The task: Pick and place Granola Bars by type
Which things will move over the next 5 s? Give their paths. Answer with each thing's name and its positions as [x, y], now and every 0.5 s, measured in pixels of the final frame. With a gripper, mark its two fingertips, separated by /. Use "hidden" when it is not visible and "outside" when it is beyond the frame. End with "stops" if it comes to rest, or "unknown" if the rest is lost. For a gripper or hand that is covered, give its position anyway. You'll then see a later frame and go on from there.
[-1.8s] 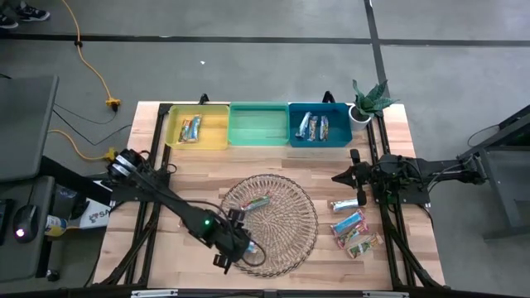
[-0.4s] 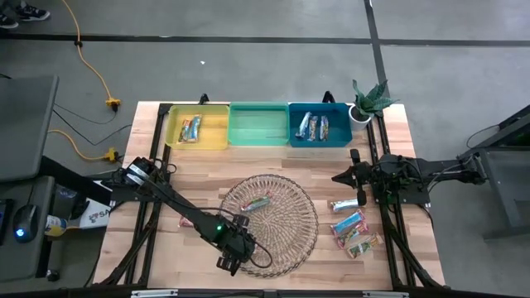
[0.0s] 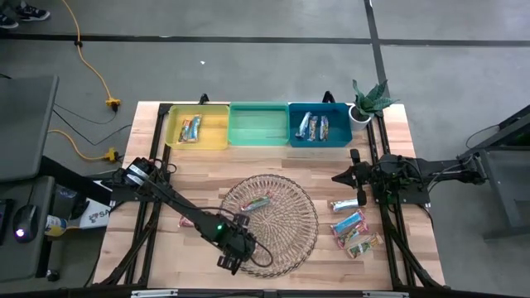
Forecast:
light blue granola bar: hidden hidden [245, 234] [224, 202] [201, 176] [193, 160] [188, 127] [190, 100] [197, 103] [201, 113] [205, 118]
robot's left gripper: [242, 241]/[239, 250] [242, 244]/[241, 247] [248, 234]/[246, 237] [240, 200]/[239, 204] [202, 169]/[200, 174] [199, 165]/[198, 170] [193, 117]/[196, 120] [184, 94]/[188, 96] [200, 100]/[203, 101] [203, 109]/[206, 109] [207, 118]/[210, 119]

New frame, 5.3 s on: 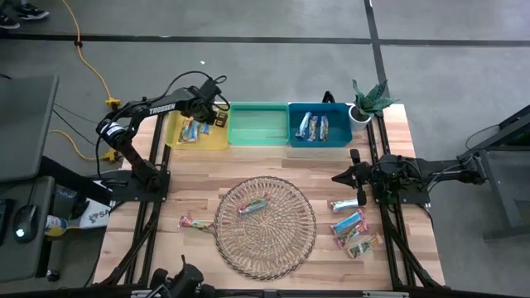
robot's left gripper: [208, 118]/[211, 119] [208, 119]/[212, 120] [210, 119]/[217, 122] [216, 105]/[222, 109] [214, 123]/[214, 129] [197, 146]/[195, 152] [180, 171]/[176, 179] [189, 195]/[185, 201] [196, 215]/[190, 224] [195, 218]/[191, 228] [198, 226]/[194, 235]

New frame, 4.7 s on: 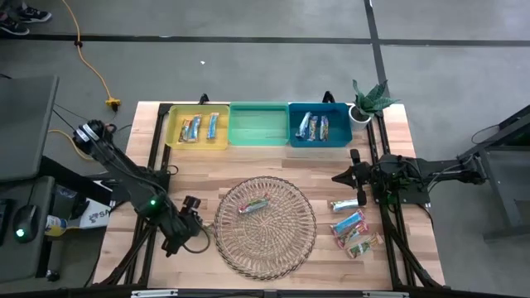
pink and green granola bar: [196, 223] [196, 223] [196, 223] [196, 223] hidden hidden [201, 217] [209, 206] [223, 187] [238, 163] [247, 128]
robot's left gripper: [198, 224]/[194, 234] [199, 224]/[195, 235] [203, 217]/[199, 232] [202, 218]/[198, 234] [202, 224]/[200, 234] [203, 225]/[201, 231] [205, 216]/[204, 222] [212, 204]/[211, 211] [224, 192]/[223, 200] [244, 168]/[244, 175] [253, 118]/[255, 122]

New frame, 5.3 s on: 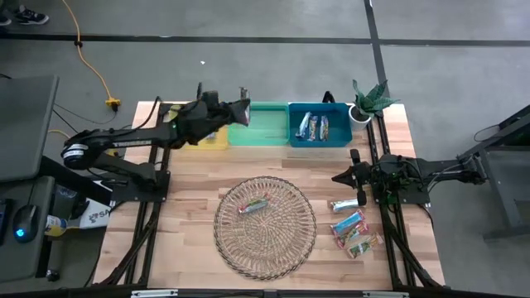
pink and green granola bar: [245, 106] [245, 110] [246, 119] hidden hidden hidden [246, 124] stops
robot's left gripper: [247, 99]/[250, 99] [245, 103]/[249, 102] [248, 116]/[253, 115] [244, 118]/[249, 117] [244, 120]/[257, 119] [251, 150]/[256, 162] [258, 176]/[262, 191] [257, 186]/[261, 200] [259, 193]/[263, 207] stops

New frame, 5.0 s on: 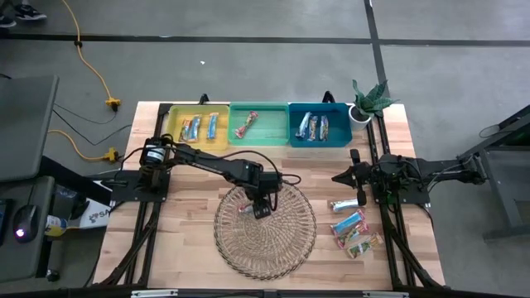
pink and green granola bar: [254, 204] [255, 207] [254, 207] [255, 195] hidden [255, 126] [255, 124] [252, 112] [250, 99] [253, 111] [256, 122]
robot's left gripper: [261, 197]/[264, 206] [263, 203]/[264, 208] [262, 204]/[263, 207] [263, 195]/[265, 198] [262, 162]/[265, 165] [257, 126]/[261, 127] [252, 111]/[257, 113] [253, 97]/[258, 98] [248, 79]/[252, 80] [254, 103]/[257, 104] [256, 115]/[260, 116]

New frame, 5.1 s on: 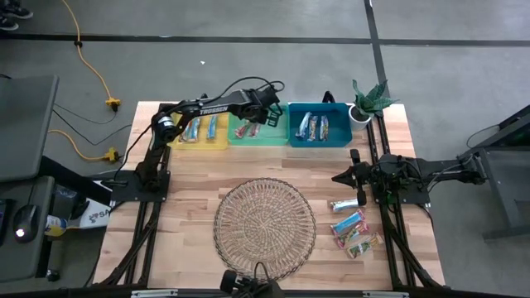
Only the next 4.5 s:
robot's left gripper: [257, 115]/[261, 116] [257, 117]/[265, 120] [259, 108]/[269, 112] [262, 101]/[271, 108] [253, 110]/[261, 119] [229, 125]/[232, 134] [218, 137]/[219, 144] [220, 147]/[220, 154] [220, 155]/[219, 163] [218, 157]/[218, 165]

